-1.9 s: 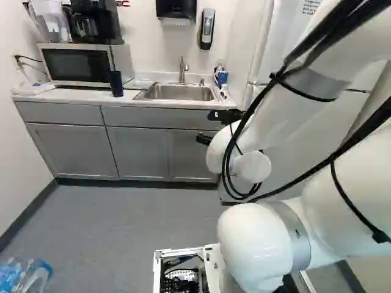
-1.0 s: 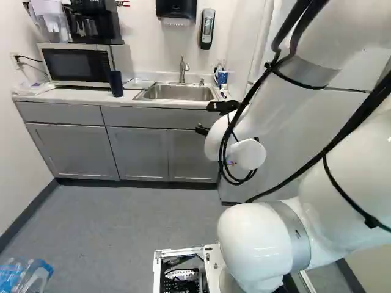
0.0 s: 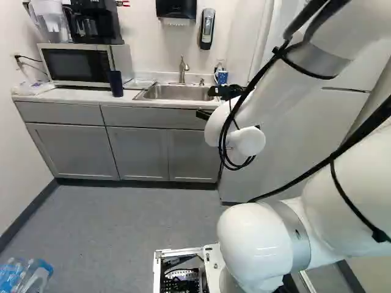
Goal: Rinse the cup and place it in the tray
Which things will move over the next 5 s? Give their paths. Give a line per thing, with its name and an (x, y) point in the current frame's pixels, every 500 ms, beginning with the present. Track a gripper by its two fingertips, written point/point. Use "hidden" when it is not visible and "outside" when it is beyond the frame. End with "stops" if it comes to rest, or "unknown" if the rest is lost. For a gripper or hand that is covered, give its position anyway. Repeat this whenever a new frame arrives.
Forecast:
robot gripper: (200, 110)/(233, 112) (199, 101)/(233, 104) (199, 93)/(234, 96) (200, 87)/(234, 90) (200, 82)/(234, 85) (200, 77)/(234, 79) (200, 72)/(234, 74) (200, 67)/(234, 69) (200, 63)/(235, 65) (201, 60)/(235, 62) (201, 57)/(235, 59)

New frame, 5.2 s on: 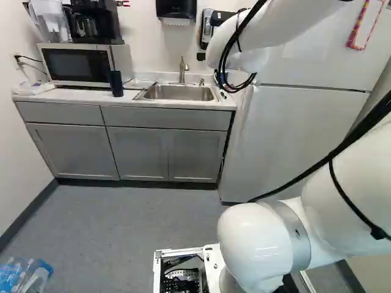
dark blue cup: (116, 84) (110, 84) (106, 86) (109, 87) (121, 88) (132, 88) (141, 90) (144, 91) (139, 93) stops

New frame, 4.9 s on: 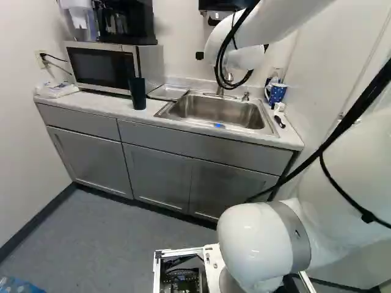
robot gripper: (200, 56)/(233, 57) (199, 57)/(230, 59) (200, 58)/(230, 61) (202, 58)/(230, 64) (203, 60)/(229, 66) (203, 62)/(228, 69) (203, 61)/(227, 69) (203, 59)/(226, 67) (204, 58)/(227, 67) (205, 59)/(228, 72) (207, 62)/(228, 81)

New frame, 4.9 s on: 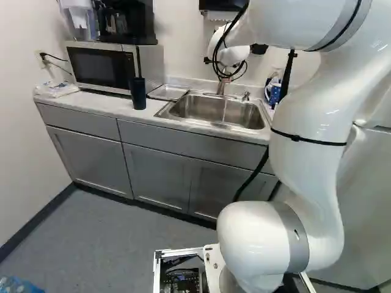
robot gripper: (206, 61)/(228, 80) (210, 67)/(231, 84) (212, 76)/(237, 90) (215, 84)/(243, 96) (215, 95)/(244, 100) (214, 95)/(244, 100) (205, 95)/(235, 99) (195, 95)/(226, 98) (186, 95)/(217, 97) (176, 95)/(207, 96) (165, 95)/(197, 96)

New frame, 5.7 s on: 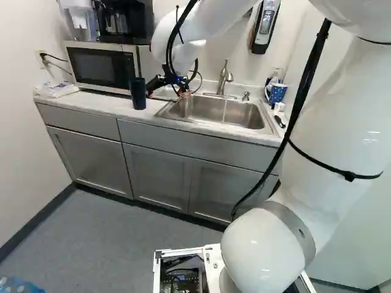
dark blue cup: (138, 93) (138, 93) (138, 93) (138, 93) (138, 93) (138, 93) (138, 93) (138, 93) (139, 93) (143, 89) (146, 86)
robot gripper: (150, 95)/(183, 95) (146, 97)/(178, 100) (141, 99)/(172, 104) (137, 99)/(168, 104) (134, 98)/(164, 102) (131, 97)/(160, 99) (127, 96)/(157, 96) (125, 95)/(153, 95) (127, 94)/(151, 94) (132, 91)/(153, 91) (138, 88)/(156, 88)

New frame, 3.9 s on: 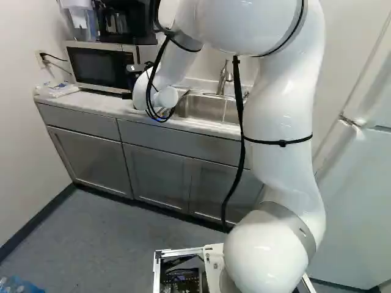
dark blue cup: (138, 93) (142, 90) (145, 87) (151, 82) (160, 76) (170, 75) (179, 76) (189, 81) (197, 89) (206, 95) (214, 98)
robot gripper: (126, 95)/(150, 95) (131, 92)/(153, 92) (137, 89)/(155, 89) (143, 84)/(159, 84) (152, 77)/(169, 77) (161, 77)/(178, 77) (171, 78)/(188, 78) (180, 81)/(197, 82) (189, 89)/(206, 90) (198, 95)/(214, 96) (206, 98)/(223, 99)

